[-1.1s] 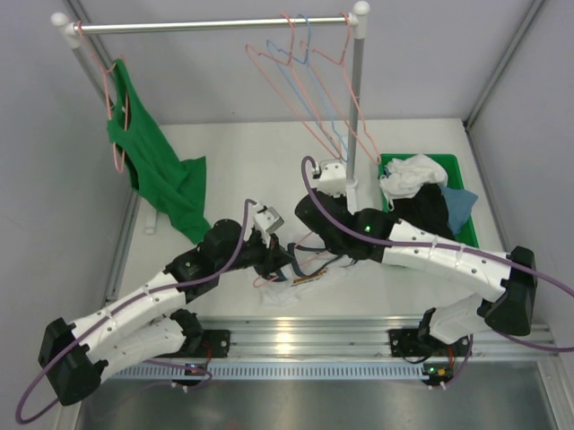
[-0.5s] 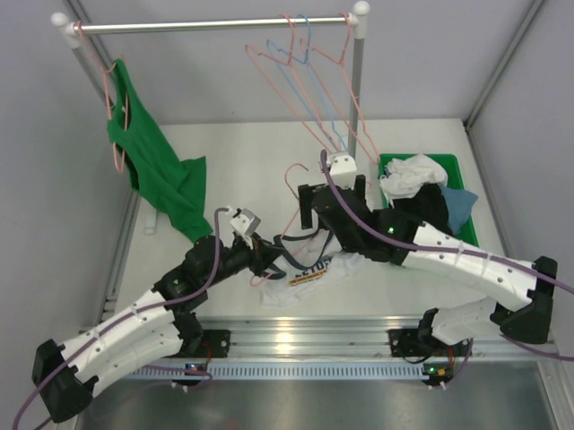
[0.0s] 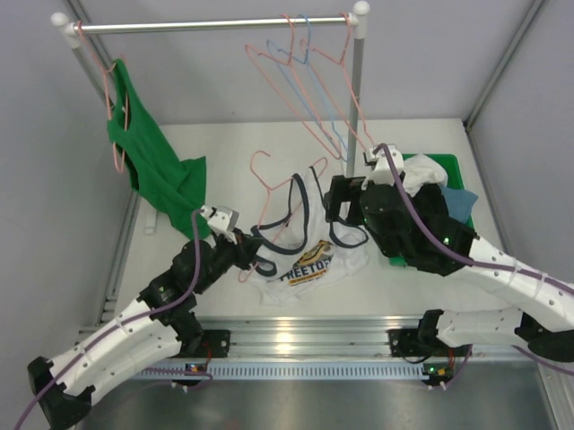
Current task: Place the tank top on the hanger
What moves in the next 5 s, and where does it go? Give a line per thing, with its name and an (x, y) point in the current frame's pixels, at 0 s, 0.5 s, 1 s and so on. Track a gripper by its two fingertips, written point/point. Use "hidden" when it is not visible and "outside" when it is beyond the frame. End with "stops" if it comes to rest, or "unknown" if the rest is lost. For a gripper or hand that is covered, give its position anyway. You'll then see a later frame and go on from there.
white printed tank top: (309, 248) (287, 229) (257, 215) (234, 187) (231, 184) (222, 176) (204, 164) (204, 172) stops
pink wire hanger: (279, 209) (238, 177) (206, 146) (180, 114) (179, 109) (160, 98) (144, 87) (149, 99) (147, 100) stops
robot's left gripper: (262, 237)/(262, 237) (228, 207)/(229, 207) (201, 174)/(202, 174) (176, 147)/(177, 147) (175, 141)/(176, 141) (159, 129)/(160, 129) (143, 115)/(144, 115) (151, 127)/(152, 127) (146, 127)/(152, 126) (133, 125)/(149, 122) (141, 119)/(156, 116)
robot's right gripper: (327, 194)/(366, 190) (342, 192)/(382, 190) (343, 194)/(383, 190) (343, 194)/(383, 186) (341, 196)/(381, 186) (340, 191)/(380, 182) (334, 192)/(374, 181) (334, 193)/(374, 182) (334, 193)/(374, 182) (333, 193)/(373, 183) (330, 196)/(369, 185)

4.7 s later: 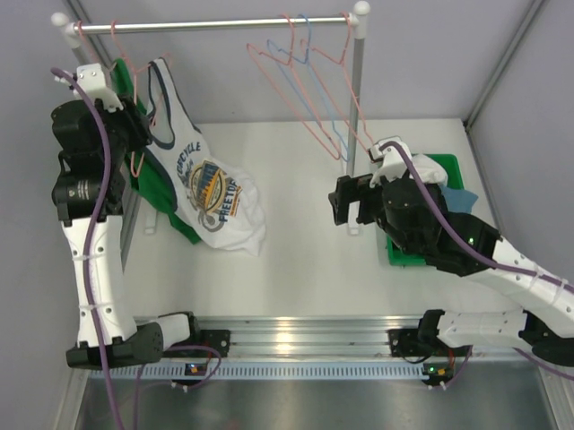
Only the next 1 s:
robot's left gripper: (128, 122)/(146, 119) (174, 124)/(185, 122) (269, 204)/(277, 205)
robot's right gripper: (331, 194)/(371, 183) (331, 202)/(369, 192) (342, 220)/(379, 214)

